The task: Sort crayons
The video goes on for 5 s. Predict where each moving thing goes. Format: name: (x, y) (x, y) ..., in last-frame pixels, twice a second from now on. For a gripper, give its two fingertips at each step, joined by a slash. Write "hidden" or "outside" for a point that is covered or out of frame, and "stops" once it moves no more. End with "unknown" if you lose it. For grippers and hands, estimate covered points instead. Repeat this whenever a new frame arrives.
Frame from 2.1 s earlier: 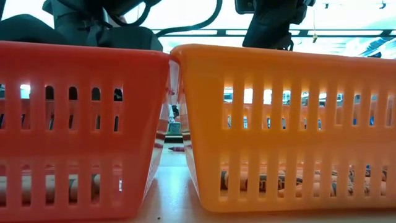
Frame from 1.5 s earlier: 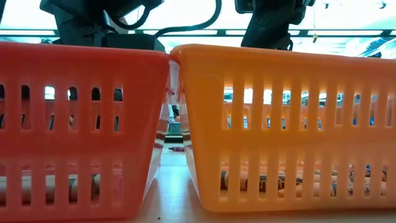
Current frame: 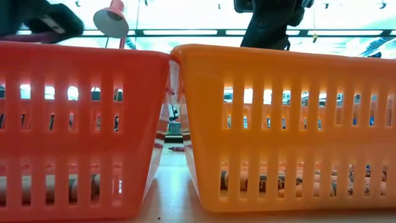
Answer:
left gripper: (0, 43)/(1, 33) outside outside outside outside (47, 93)/(72, 93) (117, 111)/(139, 109) (160, 130)/(178, 125) (170, 143)/(186, 138) (179, 151)/(190, 147) (180, 146)/(184, 143)
right gripper: (240, 67)/(250, 71) (240, 67)/(250, 71) (240, 67)/(250, 71) (241, 67)/(251, 71) (240, 67)/(250, 71) (234, 66)/(244, 70) (239, 68)/(250, 71) (252, 73)/(264, 76) stops

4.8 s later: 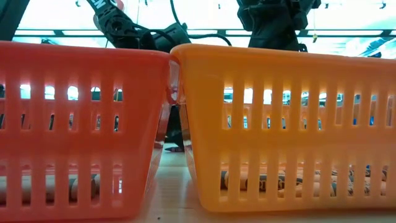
left gripper: (183, 151)/(187, 148) (174, 138)/(179, 135) (121, 108)/(127, 107) outside outside outside outside (99, 93)/(122, 92) (146, 116)/(167, 114) (171, 137)/(187, 134) (179, 144)/(193, 141)
right gripper: (249, 73)/(260, 76) (251, 73)/(262, 76) (244, 69)/(255, 72) (240, 68)/(251, 72) (235, 67)/(246, 71) (231, 66)/(242, 70) (226, 64)/(237, 69) (222, 62)/(232, 67) (219, 59)/(229, 64) (223, 60)/(233, 66) (229, 64)/(239, 70)

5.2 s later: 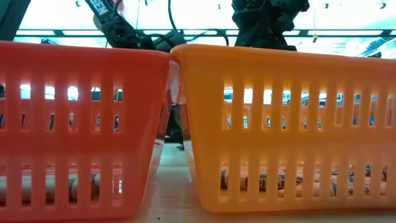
magenta crayon: (192, 148) (186, 149) (178, 146) hidden hidden hidden hidden hidden hidden hidden hidden
left gripper: (181, 147)/(194, 144) (183, 151)/(190, 147) (181, 150)/(186, 148) (165, 132)/(170, 130) (147, 113)/(153, 111) (134, 102)/(141, 101) (107, 94)/(114, 93) (56, 90)/(64, 90) (0, 84)/(9, 84) outside outside
right gripper: (230, 64)/(239, 70) (230, 64)/(239, 70) (233, 64)/(242, 70) (236, 59)/(245, 65) (237, 53)/(244, 60) (237, 47)/(242, 56) (236, 42)/(240, 52) (235, 39)/(238, 48) (234, 38)/(237, 47) (233, 37)/(235, 47) (231, 39)/(234, 48)

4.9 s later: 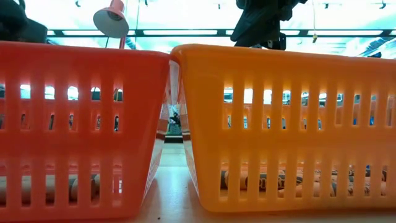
right gripper: (231, 39)/(234, 48) (231, 39)/(234, 48) (226, 33)/(229, 44) (242, 54)/(251, 61) (257, 75)/(273, 78) (269, 96)/(290, 98) (279, 117)/(304, 119) (282, 134)/(309, 136) (285, 149)/(309, 151) (292, 152)/(301, 152) (296, 149)/(302, 149)

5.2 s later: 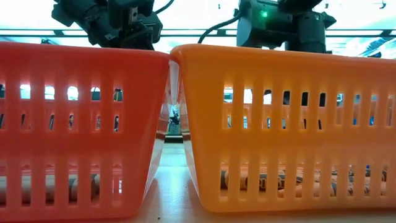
left gripper: (143, 81)/(153, 78) (140, 80)/(151, 77) (140, 79)/(150, 76) (140, 79)/(151, 76) (150, 75)/(161, 72) (166, 74)/(176, 69) (172, 79)/(181, 74) (153, 90)/(163, 87) (139, 94)/(150, 91) (145, 89)/(156, 86) (158, 84)/(168, 80)
right gripper: (297, 147)/(303, 148) (315, 104)/(322, 105) outside outside outside (325, 59)/(336, 67) (296, 55)/(302, 57) (258, 95)/(274, 96) (249, 122)/(269, 124) (258, 139)/(276, 141) (261, 145)/(276, 147)

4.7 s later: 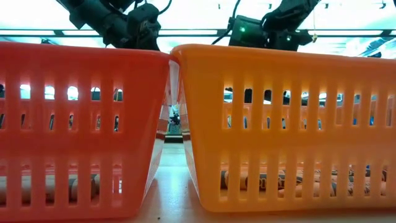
left gripper: (152, 87)/(162, 84) (163, 82)/(172, 78) (173, 78)/(183, 72) (184, 73)/(193, 67) (184, 73)/(193, 67) (154, 83)/(164, 78) (131, 90)/(142, 87) (127, 90)/(138, 87) (123, 91)/(134, 88) (126, 91)/(137, 88) (129, 90)/(140, 87)
right gripper: (261, 146)/(278, 147) (260, 145)/(274, 147) (259, 145)/(270, 147) (258, 145)/(265, 146) (247, 134)/(257, 135) (238, 135)/(250, 136) (235, 142)/(247, 144) (235, 138)/(246, 139) (235, 139)/(246, 141) (233, 142)/(243, 144) (231, 146)/(240, 147)

